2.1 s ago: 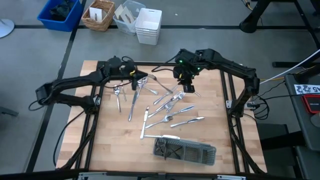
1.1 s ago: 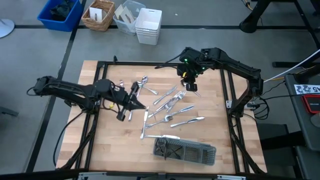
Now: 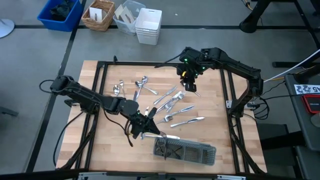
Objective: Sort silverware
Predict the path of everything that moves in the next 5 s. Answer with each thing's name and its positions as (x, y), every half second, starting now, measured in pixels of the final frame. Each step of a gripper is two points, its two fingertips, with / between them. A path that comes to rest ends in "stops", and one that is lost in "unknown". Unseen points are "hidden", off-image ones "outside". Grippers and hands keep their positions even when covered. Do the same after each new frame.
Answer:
robot's left gripper: (160, 134)/(160, 134) (162, 137)/(162, 137) (162, 138)/(162, 139) (163, 135)/(161, 137) (153, 114)/(151, 115) (153, 97)/(152, 99) (147, 100)/(147, 101) (130, 103)/(131, 104) (128, 101)/(130, 103) (131, 103)/(134, 105) (131, 106)/(134, 108)
robot's right gripper: (181, 83)/(181, 79) (181, 83)/(181, 79) (181, 83)/(181, 79) (181, 83)/(181, 80) (181, 75)/(181, 72) (187, 72)/(187, 70) (187, 76)/(187, 73) stops

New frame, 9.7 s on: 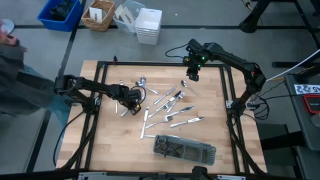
silver table knife: (133, 106) (138, 103) (147, 99) (153, 99) (154, 105) (153, 115) (155, 125) (158, 133) (168, 139) (175, 142) (176, 141)
robot's left gripper: (133, 105)/(133, 106) (138, 103)/(138, 103) (148, 97)/(148, 98) (154, 99)/(154, 99) (155, 105)/(155, 106) (153, 115)/(153, 116) (157, 126)/(156, 127) (160, 134)/(159, 136) (170, 137)/(169, 139) (178, 136)/(178, 137) (178, 136)/(178, 137)
robot's right gripper: (187, 75)/(187, 73) (187, 75)/(187, 73) (186, 76)/(187, 73) (187, 79)/(187, 77) (183, 89)/(183, 86) (181, 99)/(180, 96) (173, 111)/(171, 107) (173, 122)/(171, 118) (176, 122)/(175, 118) (181, 124)/(181, 120) (185, 130)/(184, 126)

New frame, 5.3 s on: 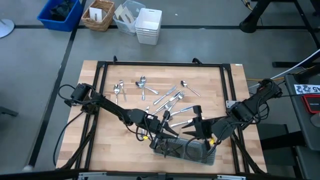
silver table knife: (177, 141) (177, 141) (176, 141) (176, 141) (176, 141) (176, 141) (176, 141) (176, 141) (178, 140) (180, 139) (183, 140)
robot's left gripper: (178, 136)/(178, 137) (178, 136)/(178, 138) (178, 136)/(177, 138) (178, 136)/(177, 138) (178, 136)/(177, 138) (178, 136)/(177, 138) (178, 136)/(177, 138) (178, 136)/(177, 138) (178, 137)/(177, 138) (171, 134)/(170, 136) (168, 133)/(167, 135)
robot's right gripper: (183, 133)/(182, 129) (179, 133)/(178, 128) (179, 135)/(178, 131) (181, 134)/(179, 130) (181, 137)/(180, 133) (180, 138)/(178, 134) (179, 141)/(177, 137) (178, 140)/(178, 138) (177, 137)/(177, 137) (179, 133)/(179, 133) (181, 136)/(181, 136)

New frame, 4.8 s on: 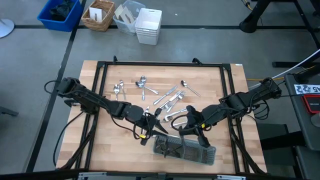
silver table knife: (182, 138) (185, 144) (186, 152) (186, 156) stops
robot's left gripper: (168, 133)/(167, 135) (167, 131)/(167, 133) (169, 125)/(169, 126) (169, 126)/(168, 128) (168, 126)/(168, 128) (165, 125)/(165, 126) (149, 109)/(149, 110) (138, 91)/(139, 92) (137, 77)/(138, 78) (141, 84)/(142, 85) (143, 88)/(144, 89)
robot's right gripper: (181, 135)/(181, 135) (186, 143)/(186, 143) (187, 151)/(187, 150) (186, 156)/(186, 155) (187, 157)/(187, 156) (188, 159)/(187, 155) (191, 158)/(190, 154) (193, 137)/(192, 132) (193, 100)/(193, 96) (190, 90)/(190, 86) (190, 88)/(190, 84)

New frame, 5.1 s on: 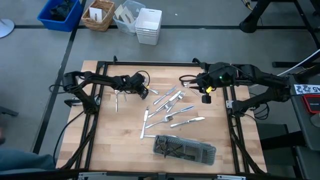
silver spoon: (143, 87) (143, 87) (144, 87) (146, 87) (149, 87) (156, 98) (157, 120) (158, 141) (164, 147) (167, 150) (167, 150)
robot's left gripper: (142, 88)/(144, 89) (144, 88)/(147, 89) (144, 88)/(146, 89) (145, 88)/(145, 88) (149, 86)/(149, 86) (155, 99)/(155, 99) (157, 122)/(157, 122) (158, 140)/(158, 140) (161, 150)/(161, 150) (164, 151)/(164, 151) (164, 151)/(164, 151)
robot's right gripper: (190, 88)/(190, 84) (190, 88)/(190, 84) (191, 89)/(191, 85) (192, 89)/(192, 85) (192, 89)/(192, 85) (189, 89)/(189, 85) (174, 97)/(174, 93) (169, 109)/(169, 105) (163, 122)/(162, 118) (162, 123)/(162, 120) (169, 139)/(167, 135)

